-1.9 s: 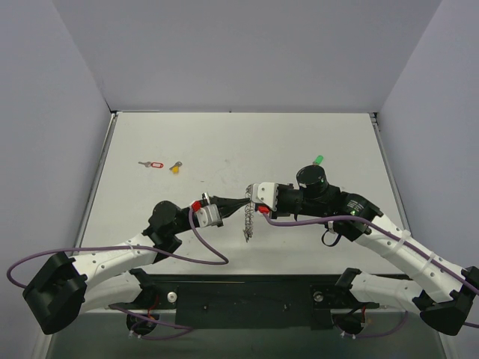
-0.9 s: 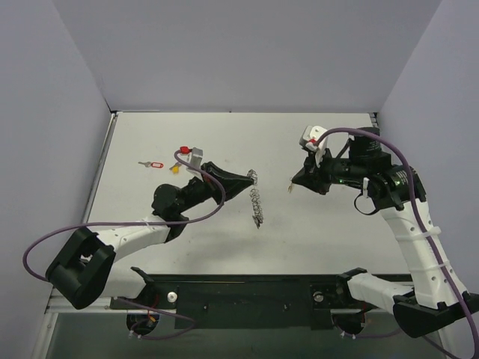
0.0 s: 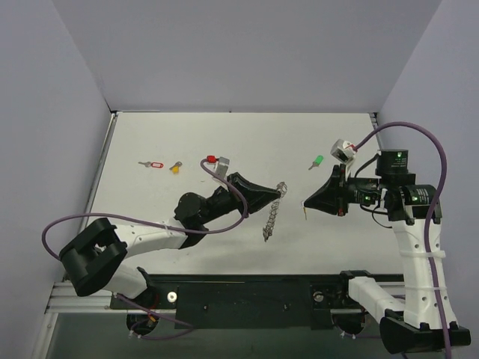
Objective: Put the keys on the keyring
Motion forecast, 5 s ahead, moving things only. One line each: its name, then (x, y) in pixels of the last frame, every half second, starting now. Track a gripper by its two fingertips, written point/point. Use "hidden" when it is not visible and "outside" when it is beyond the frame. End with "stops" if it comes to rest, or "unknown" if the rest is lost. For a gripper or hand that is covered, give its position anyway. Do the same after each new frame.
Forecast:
large metal keyring with small rings: (274, 211) (277, 215) (279, 219) (281, 220) stops
key with yellow head: (305, 211) (300, 212) (296, 213) stops
robot's left gripper: (280, 193)/(280, 193) (285, 202)/(285, 202) (285, 202)/(285, 202) (287, 203)/(287, 203) stops
robot's right gripper: (304, 203)/(305, 201) (300, 209)/(300, 207) (299, 207)/(299, 206) (297, 203)/(297, 201) stops

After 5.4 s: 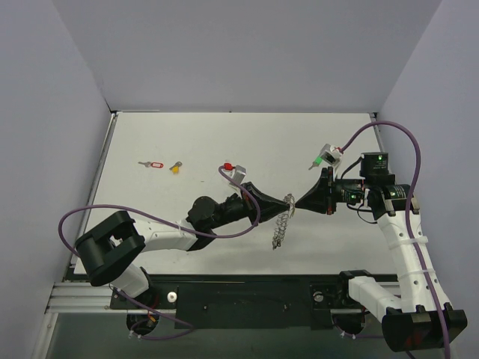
large metal keyring with small rings: (283, 221) (262, 213) (257, 217) (253, 220) (250, 223) (254, 224) (254, 224) (255, 224) (254, 219) (252, 214) (252, 215)
key with yellow head: (293, 212) (313, 191) hidden hidden hidden hidden (265, 219) (265, 218) (265, 214) (266, 211) (265, 209)
robot's left gripper: (289, 205)/(289, 205) (270, 203)/(270, 203) (260, 207)/(260, 207) (257, 208)/(257, 208) (258, 213)/(258, 213) (258, 215)/(258, 215) (256, 213)/(256, 213) (255, 211)/(255, 211) (249, 206)/(249, 206) (252, 198)/(252, 198) (255, 197)/(255, 197)
robot's right gripper: (296, 204)/(296, 203) (313, 188)/(314, 185) (297, 223)/(296, 220) (272, 206)/(272, 204) (271, 209)/(271, 207) (267, 212)/(267, 209) (265, 216)/(265, 213) (266, 213)/(266, 210) (268, 210)/(268, 207) (267, 205)/(268, 202) (267, 201)/(268, 198)

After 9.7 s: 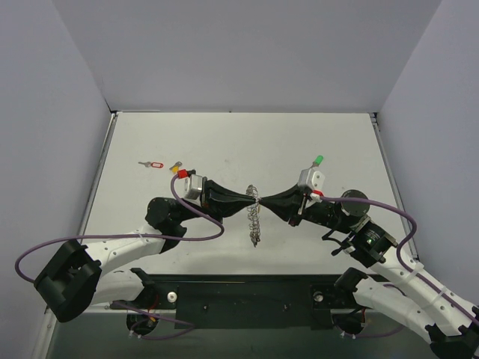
large metal keyring with small rings: (253, 215) (251, 217) (250, 218) (249, 218) (249, 218) (248, 220) stops
key with yellow head: (258, 207) (256, 208) (254, 209) (254, 210) (253, 212) (253, 212) (251, 213) stops
robot's left gripper: (255, 200)/(255, 200) (253, 201)/(253, 201) (252, 201)/(252, 201) (251, 202)/(251, 202) (250, 204)/(250, 204) (250, 205)/(250, 205) (249, 207)/(249, 207) stops
robot's right gripper: (260, 200)/(261, 198) (258, 202)/(259, 199) (256, 202)/(257, 200) (255, 202)/(256, 200) (255, 203)/(256, 201) (255, 204)/(255, 202) (254, 205)/(255, 203) stops

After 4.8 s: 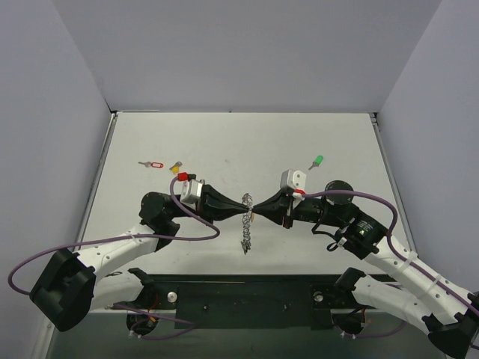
large metal keyring with small rings: (246, 223) (247, 224) (247, 224) (246, 224) (246, 224) (246, 224) (246, 224) (247, 222) (248, 218) (250, 217) (254, 216)
robot's left gripper: (248, 209)/(248, 209) (248, 210)/(248, 210) (248, 210)/(248, 210) (248, 210)/(248, 210) (248, 210)/(248, 210) (247, 209)/(247, 209) (247, 208)/(247, 208) (247, 204)/(247, 204) (248, 200)/(248, 200) (251, 199)/(251, 199) (255, 199)/(255, 199)

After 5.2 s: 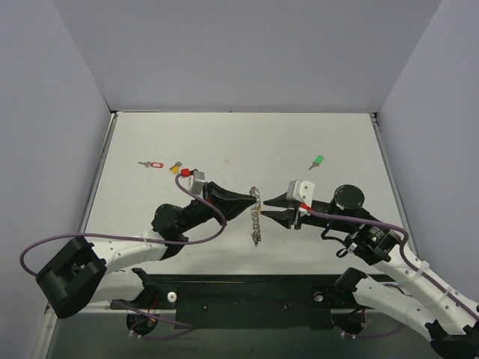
large metal keyring with small rings: (255, 216) (255, 228) (254, 231) (254, 232) (254, 231) (254, 230) (254, 229) (254, 232) (253, 229) (251, 232) (251, 232)
key with yellow head: (260, 210) (259, 222) (258, 227) (259, 227) (258, 226) (259, 226) (258, 225) (259, 226) stops
robot's left gripper: (255, 199)/(255, 199) (256, 211)/(256, 211) (257, 216)/(257, 216) (257, 216)/(257, 216) (256, 216)/(256, 216) stops
robot's right gripper: (261, 210)/(264, 201) (265, 210)/(270, 196) (261, 219)/(262, 212) (259, 218)/(260, 214) (258, 218)/(259, 213) (258, 216)/(259, 211) (258, 212)/(259, 208) (257, 216)/(257, 213) (255, 216)/(255, 214) (254, 221)/(255, 214) (255, 222)/(256, 216)

